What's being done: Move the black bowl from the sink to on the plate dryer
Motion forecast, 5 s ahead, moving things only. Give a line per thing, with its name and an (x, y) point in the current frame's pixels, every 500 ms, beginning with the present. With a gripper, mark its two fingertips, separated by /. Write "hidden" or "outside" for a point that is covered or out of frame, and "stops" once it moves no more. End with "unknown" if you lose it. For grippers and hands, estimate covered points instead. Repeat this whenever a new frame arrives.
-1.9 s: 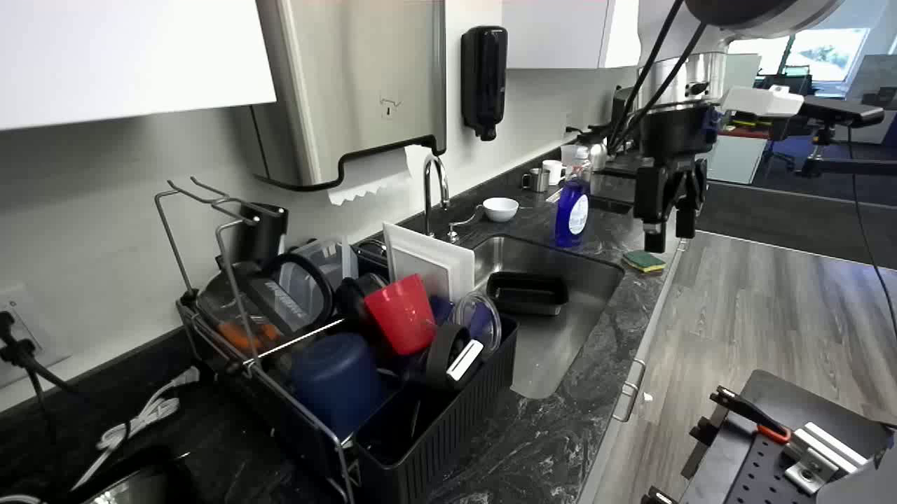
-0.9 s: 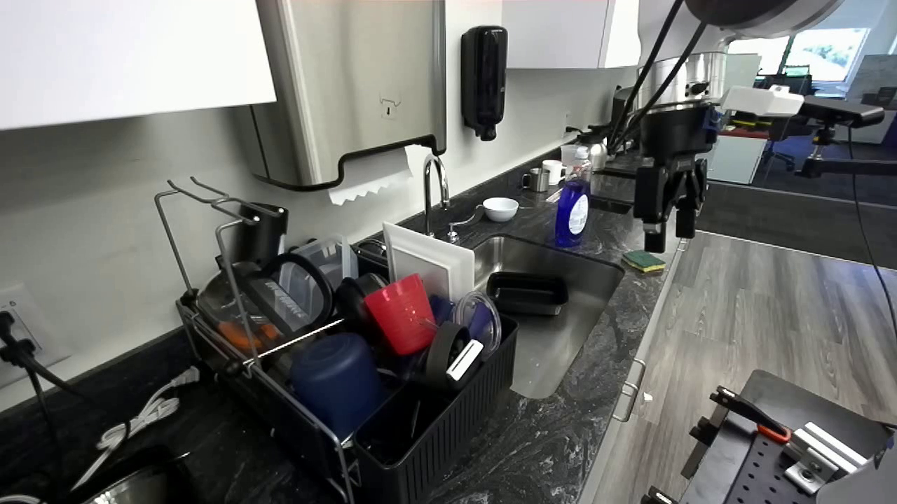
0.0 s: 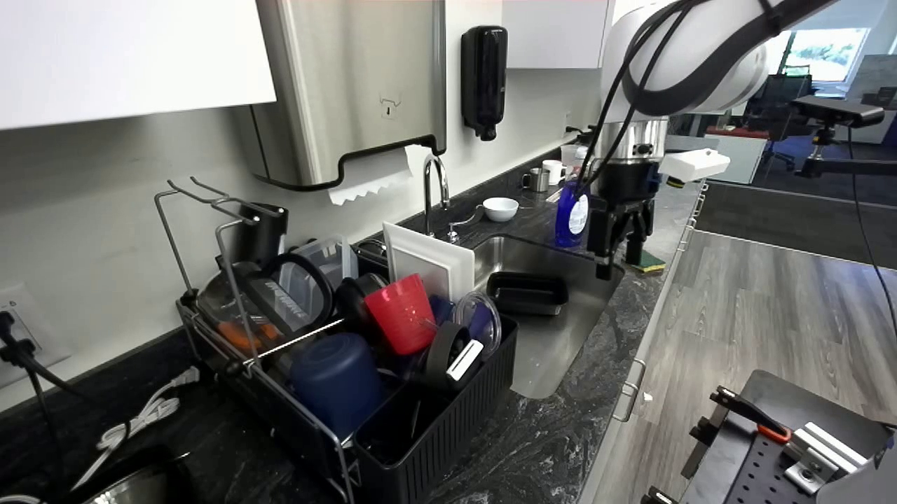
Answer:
gripper: (632, 265)/(605, 279) (603, 275)/(585, 290) (568, 273)/(550, 289) (552, 271)/(533, 288) (550, 272)/(532, 288) (529, 283)/(511, 301) (523, 288)/(508, 305) (514, 282)/(501, 299) (510, 281)/(501, 298) (511, 292)/(504, 309) (509, 299)/(505, 313)

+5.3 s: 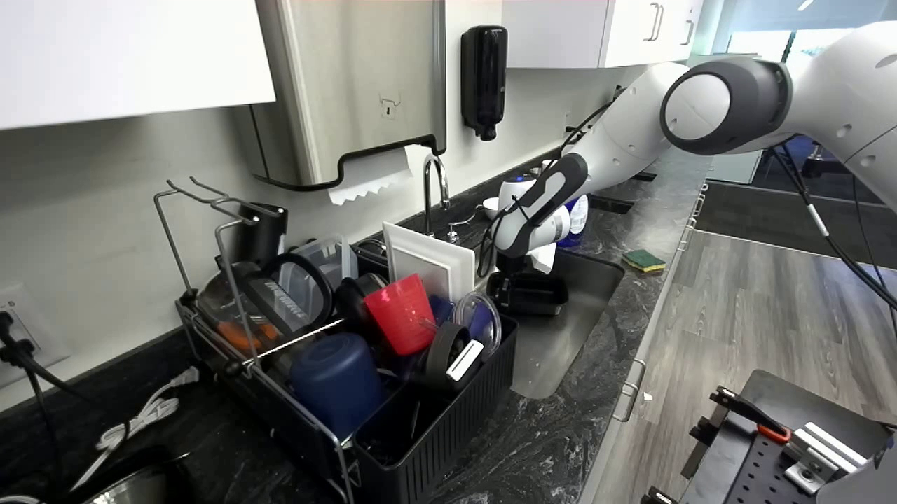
black rectangular bowl: (527, 294) (522, 294) (510, 291) (514, 279) (525, 270) (526, 268) (520, 262) (525, 255) (531, 249) stops
gripper: (508, 303)/(506, 311) (504, 301)/(504, 303) (489, 283)/(489, 284) (490, 272)/(489, 273) (503, 260)/(501, 261) (508, 254)/(507, 255) (498, 243)/(497, 244) (506, 234)/(505, 235) (510, 223)/(509, 223) (516, 218)/(515, 217) (512, 214)/(512, 213)

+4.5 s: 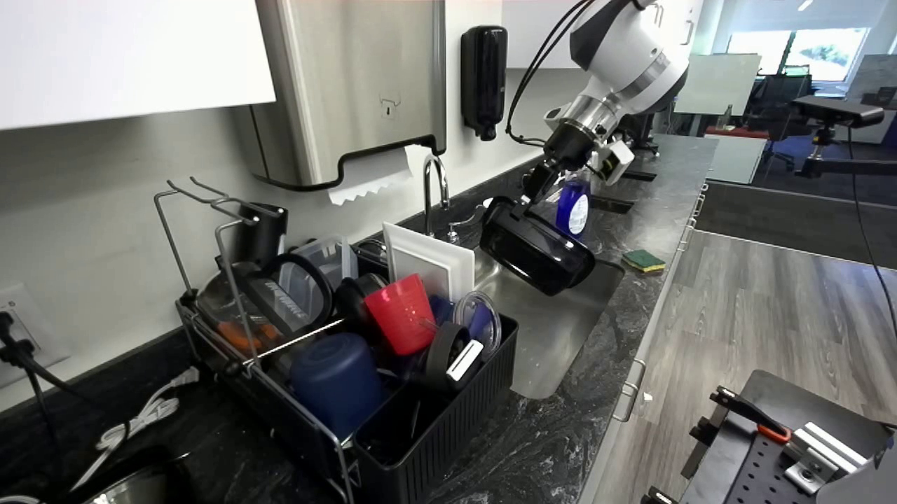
black rectangular bowl: (535, 248) (534, 248) (521, 237) (508, 224) (496, 213) (492, 209) (492, 208) (492, 207) (490, 170) (477, 153) (453, 173)
gripper: (516, 218)/(515, 217) (512, 214)/(512, 213) (498, 200)/(498, 198) (486, 186)/(486, 184) (467, 170)/(467, 167) (465, 168)/(465, 166) (465, 168)/(465, 166) (465, 168)/(465, 166) (465, 131)/(465, 129) (451, 82)/(452, 78) (419, 121)/(420, 117)

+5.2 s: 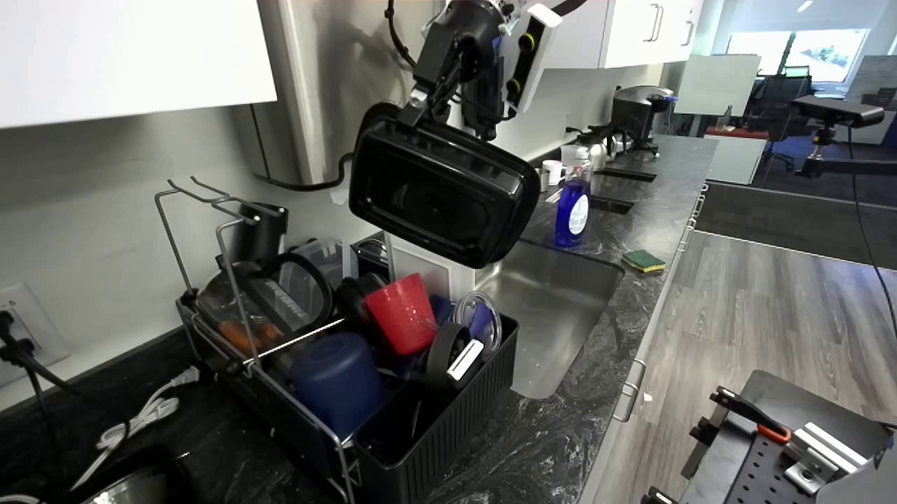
black rectangular bowl: (443, 186) (410, 195) (406, 206) (414, 225) (422, 240) (426, 249) (411, 253) stops
gripper: (402, 132)/(402, 128) (368, 143)/(366, 139) (366, 158)/(364, 154) (374, 178)/(371, 175) (381, 195)/(379, 193) (383, 203)/(380, 200) (396, 219)/(377, 197) (412, 222)/(385, 193) (411, 193)/(385, 161) (440, 161)/(417, 134) (474, 152)/(453, 135)

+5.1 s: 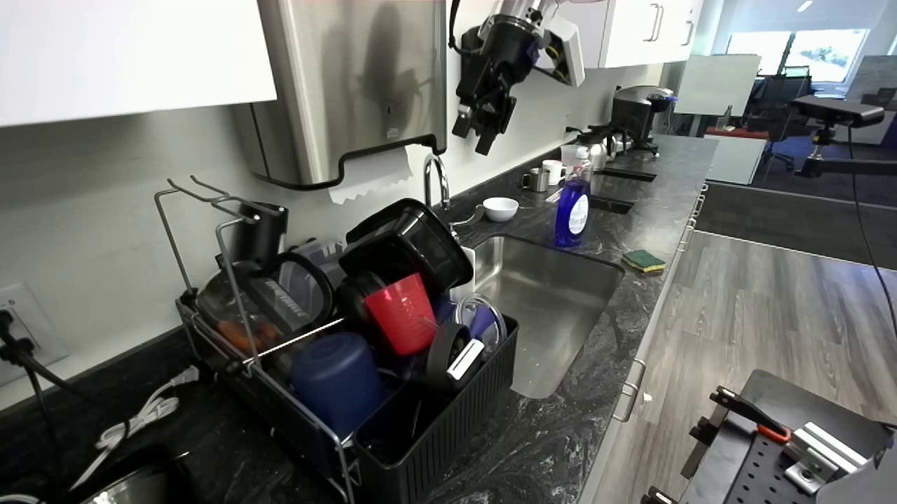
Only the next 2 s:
gripper: (479, 153)/(459, 137) (520, 170)/(502, 163) (550, 192)/(535, 192) (566, 219)/(556, 225) (567, 226)/(558, 235)

